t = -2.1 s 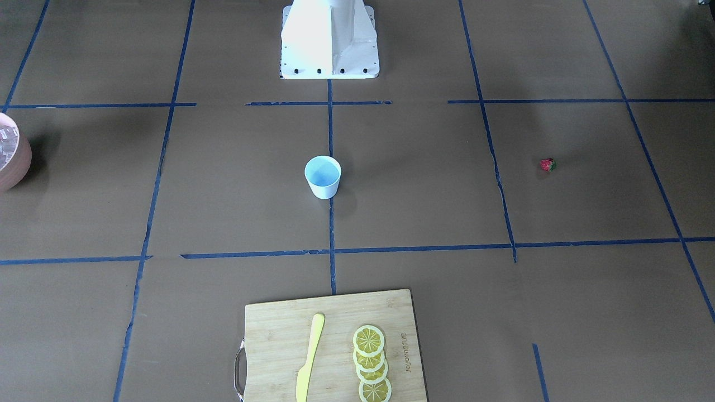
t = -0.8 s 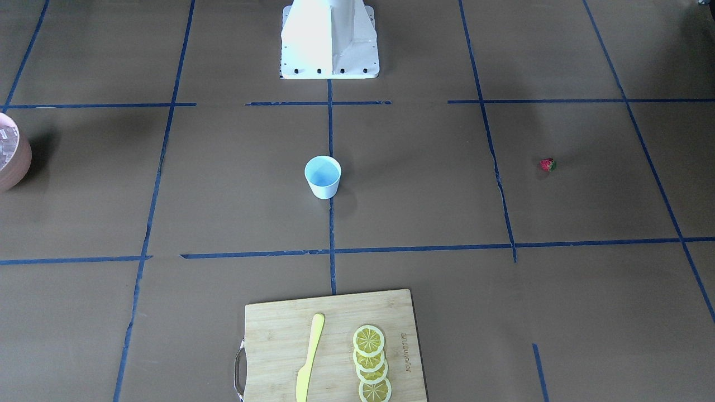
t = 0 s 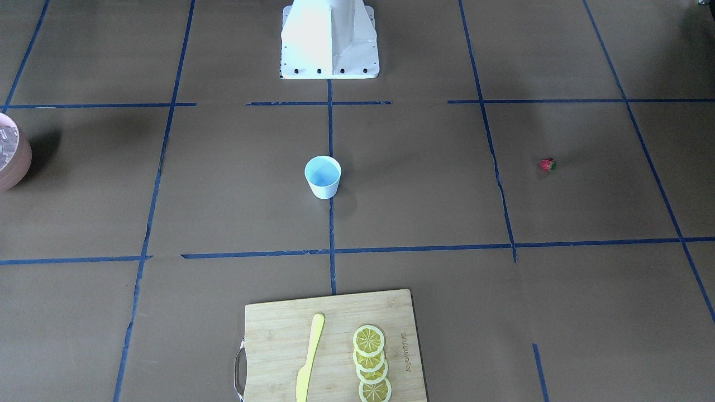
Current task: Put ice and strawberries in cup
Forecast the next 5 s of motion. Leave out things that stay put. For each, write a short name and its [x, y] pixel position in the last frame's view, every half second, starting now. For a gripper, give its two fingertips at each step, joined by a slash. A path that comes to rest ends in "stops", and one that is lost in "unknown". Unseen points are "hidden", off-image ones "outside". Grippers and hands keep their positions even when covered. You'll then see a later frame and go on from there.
clear ice cube: hidden hidden hidden hidden hidden hidden hidden [133, 188] [185, 180] [288, 165] [322, 161]
left gripper: outside outside outside outside outside outside outside [125, 189]/[142, 184] [178, 181]/[193, 177] [282, 166]/[295, 164] [315, 162]/[329, 161]

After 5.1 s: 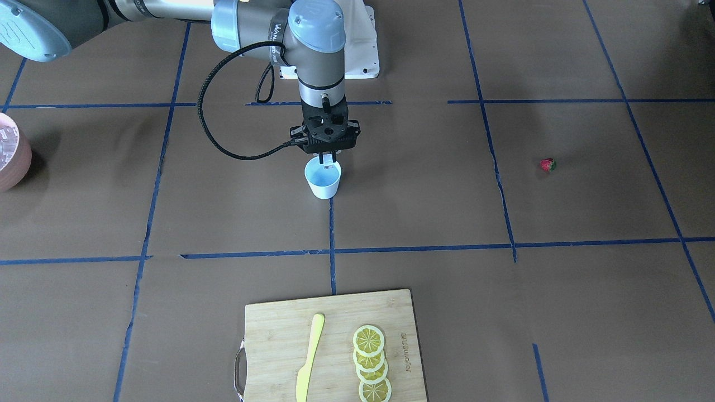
clear ice cube: [327, 161] [326, 170] [324, 179] stops
left gripper: [321, 162]/[335, 161] [312, 162]/[339, 160] [303, 163]/[343, 159] [242, 169]/[289, 160] [167, 176]/[218, 162] [113, 181]/[168, 163] outside outside outside outside outside

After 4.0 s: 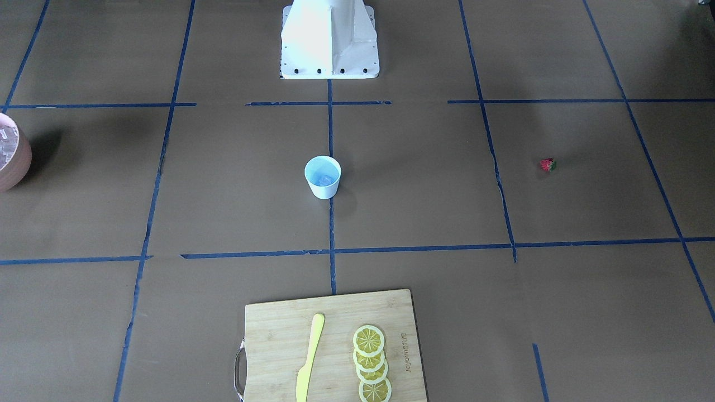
clear ice cube: hidden hidden hidden hidden hidden hidden hidden hidden [32, 140] [120, 141] [240, 134]
left gripper: outside outside outside outside outside outside outside outside [26, 146]/[43, 140] [112, 145]/[129, 141] [231, 137]/[248, 137]

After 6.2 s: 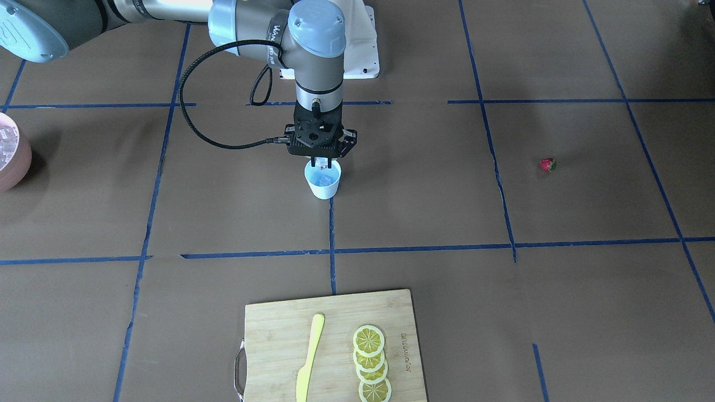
left gripper: [313, 166]/[331, 168] [295, 165]/[331, 166] [243, 164]/[293, 161] [127, 162]/[181, 148] outside outside outside outside outside outside outside

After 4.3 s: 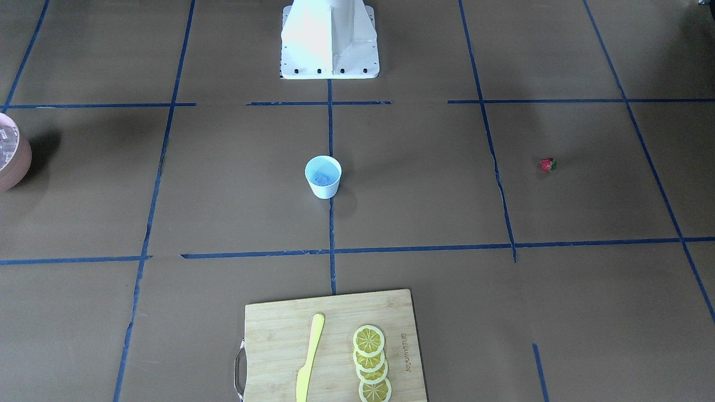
clear ice cube: hidden hidden hidden hidden hidden [146, 164] [229, 162] [291, 159] [321, 156] [324, 170] [325, 180]
left gripper: outside outside outside outside outside [141, 165]/[154, 160] [223, 162]/[237, 159] [284, 159]/[299, 158] [314, 156]/[328, 156] [304, 157]/[337, 156] [265, 164]/[314, 160]

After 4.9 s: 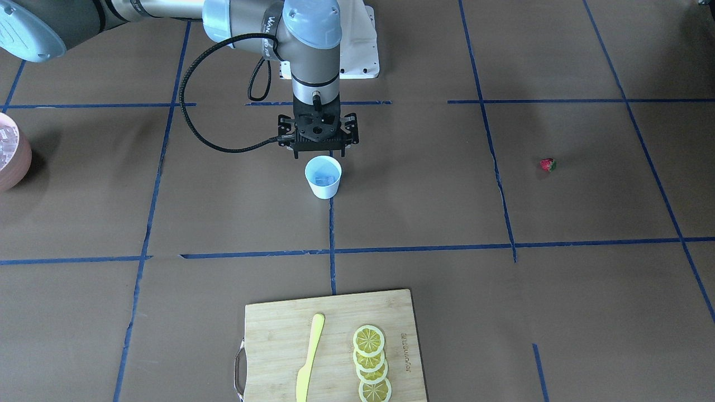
left gripper: [296, 157]/[343, 155] [187, 179]/[241, 171] [84, 199]/[145, 186] outside outside outside outside outside outside outside outside
right gripper: outside outside outside outside outside outside outside [610, 135]/[650, 142] [590, 143]/[629, 149] [566, 153]/[602, 157] [541, 164]/[575, 166]

